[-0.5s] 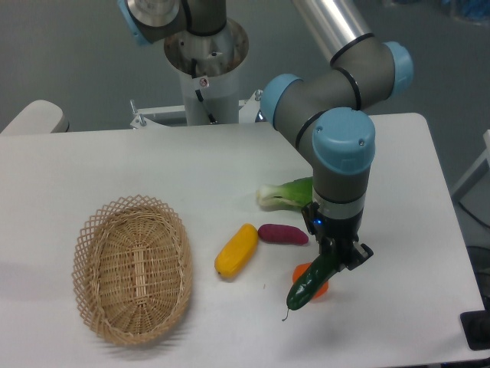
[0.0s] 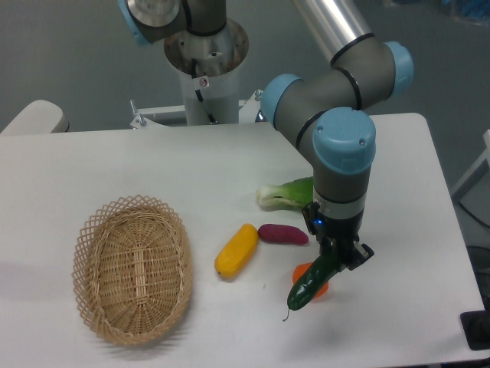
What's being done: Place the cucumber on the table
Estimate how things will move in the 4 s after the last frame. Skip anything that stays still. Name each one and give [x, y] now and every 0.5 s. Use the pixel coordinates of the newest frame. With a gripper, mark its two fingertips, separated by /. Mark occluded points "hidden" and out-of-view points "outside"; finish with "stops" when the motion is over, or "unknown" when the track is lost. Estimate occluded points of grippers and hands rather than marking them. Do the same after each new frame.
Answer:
dark green cucumber: [315, 278] [331, 268] [347, 257] [359, 248] stops
gripper: [339, 265]/[329, 255] [346, 263]/[336, 252] [368, 256]/[360, 245] [388, 242]/[381, 231] [380, 240]/[373, 230] [374, 239]/[367, 229] [389, 249]/[364, 216] [378, 258]/[345, 227] [343, 263]/[309, 232]

